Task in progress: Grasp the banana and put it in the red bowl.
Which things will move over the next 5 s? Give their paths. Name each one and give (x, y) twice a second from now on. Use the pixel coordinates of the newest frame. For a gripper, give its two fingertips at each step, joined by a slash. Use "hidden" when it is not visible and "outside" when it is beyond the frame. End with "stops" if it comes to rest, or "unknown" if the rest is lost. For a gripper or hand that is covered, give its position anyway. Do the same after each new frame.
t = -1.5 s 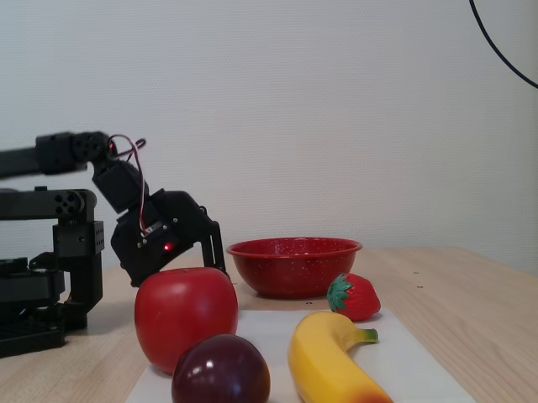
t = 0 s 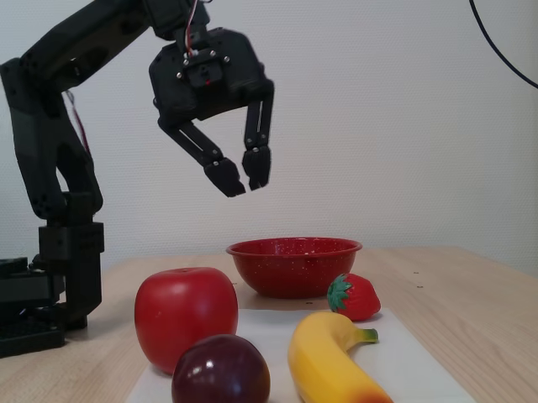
yellow banana: (333, 362) (333, 362) (333, 362) (333, 362) (333, 362) (333, 362) (333, 362) (332, 362) (331, 362) (333, 346) (337, 266)
black robot gripper: (238, 194)/(256, 187) (254, 209)/(279, 202) (258, 237)/(305, 226) (246, 269)/(341, 248) (239, 296)/(375, 269) (244, 328)/(384, 308) (249, 360)/(386, 349) (262, 379)/(375, 375) (281, 384)/(363, 382) (283, 367)/(362, 363) (282, 288)/(361, 270)

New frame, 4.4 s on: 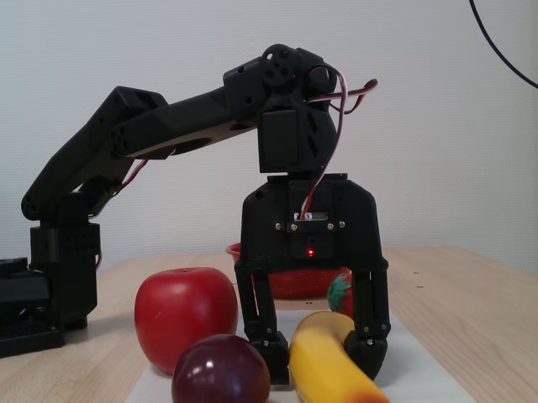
yellow banana: (331, 362) (341, 283) (322, 200) (325, 150) (313, 160) (299, 173) (303, 222) (329, 237) (320, 239) stops
black robot gripper: (282, 384)/(361, 382) (286, 301)/(367, 285) (269, 233)/(341, 208) (281, 186)/(330, 160) (272, 189)/(310, 168) (261, 196)/(294, 180) (256, 231)/(293, 219) (256, 223)/(296, 208) (273, 192)/(284, 187) (264, 165)/(277, 158) (271, 179)/(281, 170)

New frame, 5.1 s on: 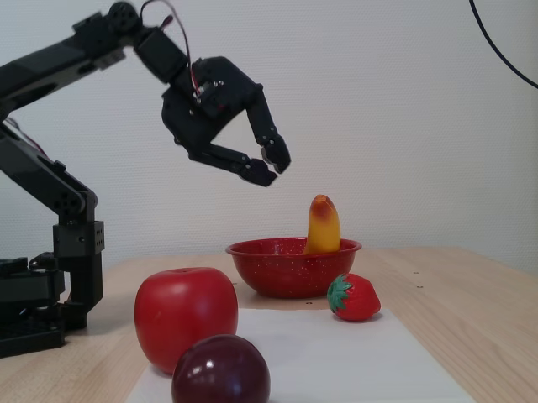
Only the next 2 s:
black robot gripper: (272, 181)/(282, 172) (287, 213)/(296, 200) (274, 259)/(282, 247) (259, 294)/(269, 285) (231, 318)/(242, 310)

